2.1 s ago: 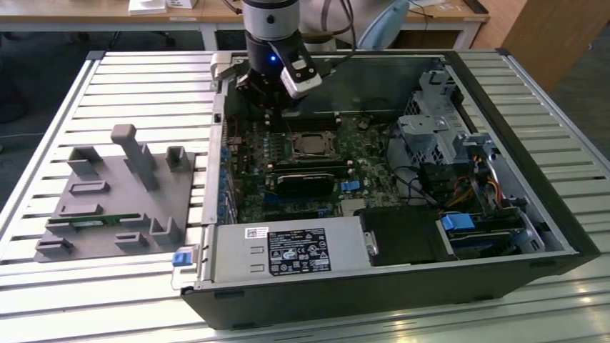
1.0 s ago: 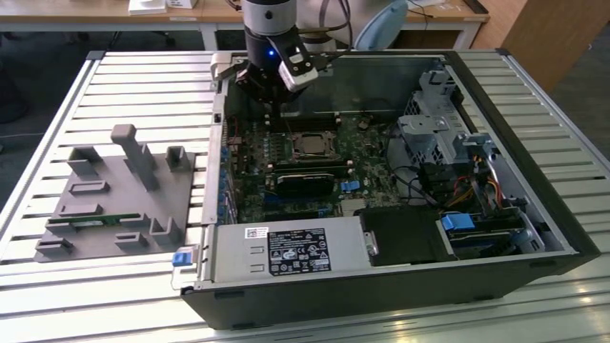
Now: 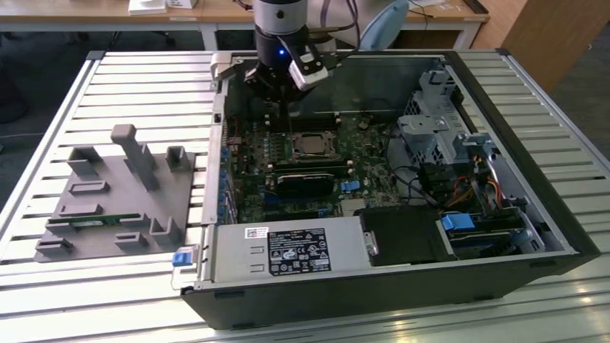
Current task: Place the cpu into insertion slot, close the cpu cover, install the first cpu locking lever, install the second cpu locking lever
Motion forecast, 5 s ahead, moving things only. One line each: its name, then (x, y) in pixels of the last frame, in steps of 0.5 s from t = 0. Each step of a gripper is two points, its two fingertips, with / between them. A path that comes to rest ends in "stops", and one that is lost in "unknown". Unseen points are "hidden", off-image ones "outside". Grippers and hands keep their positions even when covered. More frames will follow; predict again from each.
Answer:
first metal CPU locking lever: (290, 122) (293, 121) (298, 122) (301, 124) (302, 124) stops
gripper: (284, 120)/(283, 120) (291, 120)/(290, 120) (294, 120)/(293, 120) (295, 120)/(295, 120) (296, 118)/(295, 118) (299, 119)/(299, 119) (303, 120)/(303, 120) (305, 121)/(305, 121) (307, 122)/(307, 122) stops

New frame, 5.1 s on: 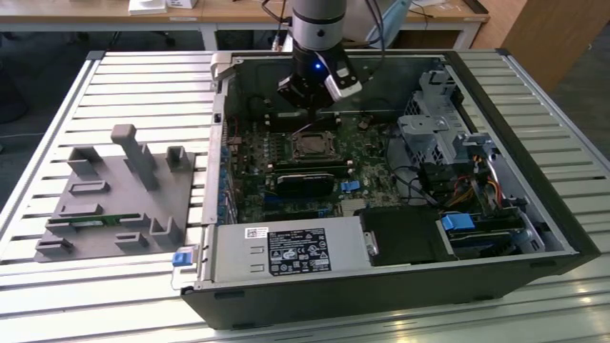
gripper: (310, 124)/(310, 124) (313, 125)/(312, 125) (315, 126)/(315, 126) (316, 126)/(316, 126) (318, 128)/(318, 128) (319, 130)/(318, 130) stops

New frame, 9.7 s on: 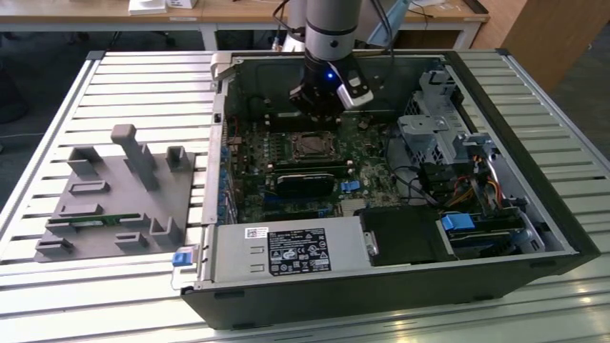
gripper: (320, 132)/(319, 132) (320, 134)/(320, 134) (321, 135)/(320, 135) (321, 138)/(321, 138) (322, 141)/(321, 141) (322, 138)/(322, 138) (323, 133)/(322, 133) (323, 134)/(323, 134) (324, 138)/(323, 138) (325, 142)/(324, 142) (326, 146)/(325, 146)

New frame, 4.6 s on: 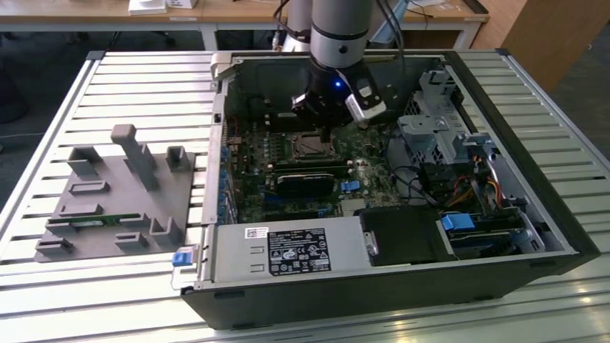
gripper: (325, 143)/(325, 143) (326, 147)/(325, 147) (327, 151)/(326, 151) (326, 154)/(325, 154) (319, 154)/(319, 154) (314, 155)/(313, 155) (310, 156)/(310, 156) (310, 158)/(309, 159) (306, 157)/(306, 157) (305, 159)/(305, 159) (304, 161)/(304, 161)

